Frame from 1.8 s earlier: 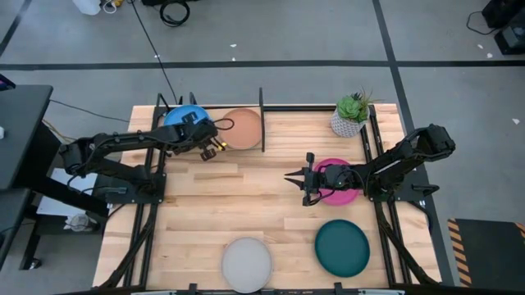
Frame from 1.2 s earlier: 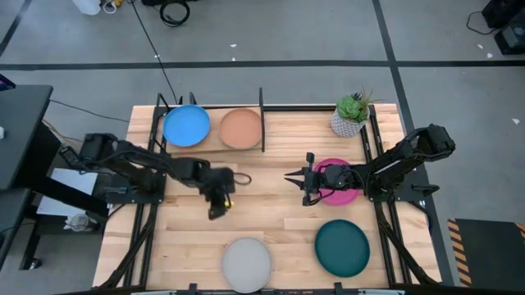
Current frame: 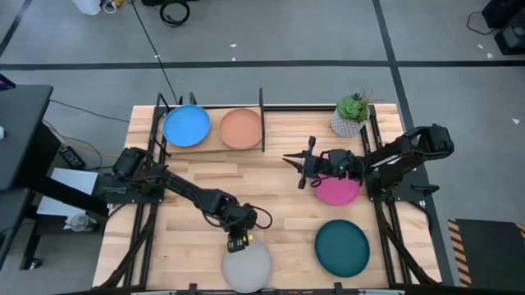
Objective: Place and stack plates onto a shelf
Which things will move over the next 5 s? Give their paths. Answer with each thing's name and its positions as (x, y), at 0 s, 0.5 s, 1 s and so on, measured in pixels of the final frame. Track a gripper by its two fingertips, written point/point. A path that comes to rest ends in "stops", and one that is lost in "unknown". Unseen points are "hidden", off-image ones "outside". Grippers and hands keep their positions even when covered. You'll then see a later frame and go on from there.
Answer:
grey plate: (247, 265) (241, 259) (235, 254) (224, 218) (219, 164) (227, 136) (237, 127) (241, 128) stops
robot's left gripper: (241, 234)/(242, 239) (241, 236)/(241, 241) (236, 236)/(236, 236) (221, 191)/(221, 191) (206, 142)/(206, 142) (208, 117)/(208, 117) (221, 117)/(223, 118) (219, 115)/(222, 119) (230, 121)/(232, 125) (232, 130)/(234, 135) (236, 129)/(238, 135)
robot's right gripper: (282, 158)/(283, 155) (282, 156)/(282, 153) (282, 157)/(282, 154) (282, 159)/(282, 156) (282, 163)/(282, 160) (282, 163)/(282, 160) (282, 163)/(282, 160) (282, 163)/(283, 160) (283, 169)/(284, 167) (288, 172)/(288, 169) (306, 186)/(308, 182)

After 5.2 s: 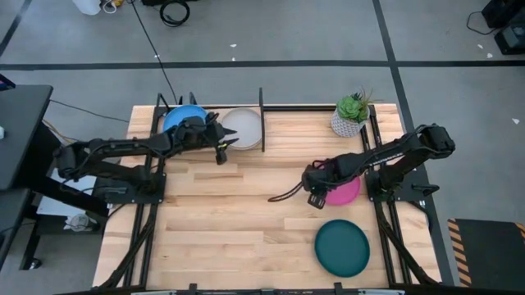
pink plate: (336, 182) (335, 182) (334, 182) (332, 180) (309, 184) (292, 188) (283, 191) (279, 191) (276, 190) (250, 182) (229, 150)
robot's left gripper: (237, 133)/(239, 139) (239, 143)/(241, 149) (238, 142)/(239, 149) (241, 153)/(242, 160) (246, 182)/(245, 188) (258, 192)/(256, 200) (270, 192)/(267, 203) (271, 194)/(269, 199) (263, 197)/(262, 199) (238, 192)/(238, 194) (221, 161)/(221, 163)
robot's right gripper: (314, 191)/(317, 184) (319, 197)/(322, 190) (316, 203)/(317, 197) (320, 201)/(321, 199) (315, 204)/(315, 204) (301, 209)/(301, 209) (296, 212)/(296, 212) (293, 214)/(293, 214) (294, 202)/(294, 197) (297, 180)/(298, 175) (295, 182)/(296, 177)

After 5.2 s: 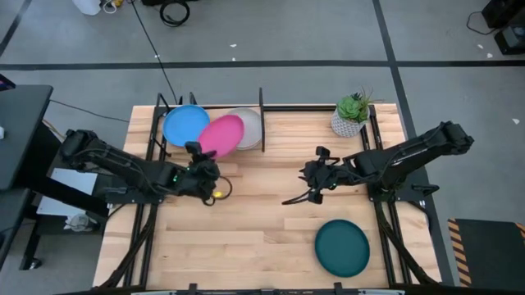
pink plate: (221, 137) (199, 123) (196, 120) (185, 124) stops
robot's left gripper: (216, 152)/(217, 154) (199, 137)/(199, 139) (196, 134)/(196, 136) (186, 135)/(187, 137) (191, 138)/(195, 147) (189, 139)/(194, 147) (193, 138)/(198, 145) (191, 134)/(196, 142) (202, 131)/(207, 139) (229, 151)/(231, 160) (228, 151)/(231, 160)
robot's right gripper: (299, 177)/(300, 172) (312, 172)/(313, 167) (314, 173)/(316, 168) (314, 173)/(316, 168) (314, 173)/(316, 167) (313, 175)/(315, 170) (313, 175)/(314, 170) (312, 175)/(314, 170) (311, 181)/(312, 176) (317, 216)/(317, 210) (330, 229)/(329, 220)

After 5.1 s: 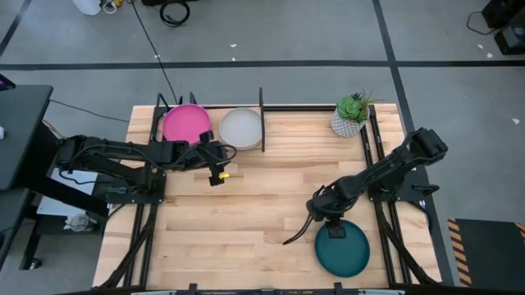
dark teal plate: (342, 248) (333, 245) (323, 237) (311, 223) (307, 220) (306, 218) (299, 213) (293, 208) (290, 205) (273, 191) (239, 158)
robot's left gripper: (228, 151)/(231, 160) (231, 179)/(229, 188) (239, 197)/(235, 206) (263, 197)/(259, 203) (278, 202)/(275, 206) (284, 207)/(280, 211) (282, 210)/(277, 214) (280, 207)/(278, 209) (280, 207)/(279, 208) (268, 204)/(267, 205) (230, 170)/(229, 172)
robot's right gripper: (331, 230)/(330, 221) (331, 225)/(331, 224) (321, 213)/(321, 213) (311, 203)/(311, 203) (308, 200)/(308, 200) (307, 199)/(307, 199) (302, 195)/(302, 195) (297, 191)/(297, 190) (294, 182)/(295, 180) (300, 145)/(302, 140) (308, 149)/(310, 143)

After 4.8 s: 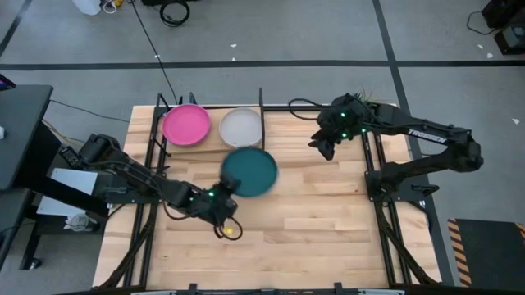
dark teal plate: (249, 172) (225, 137) (235, 128) (233, 122) (187, 128) (182, 125) stops
robot's left gripper: (243, 183)/(243, 184) (223, 149)/(223, 151) (237, 133)/(237, 135) (232, 132)/(231, 134) (193, 136)/(193, 138) (188, 132)/(188, 134) (191, 134)/(195, 144) (191, 133)/(195, 140) (215, 150)/(218, 157) (217, 168)/(218, 176) (210, 167)/(211, 174)
robot's right gripper: (308, 146)/(310, 140) (305, 154)/(307, 147) (305, 155)/(306, 147) (305, 155)/(307, 148) (305, 155)/(307, 148) (305, 155)/(306, 148) (305, 155)/(306, 148) (304, 156)/(306, 149) (299, 161)/(300, 154) (302, 172)/(303, 165) (315, 162)/(316, 158)

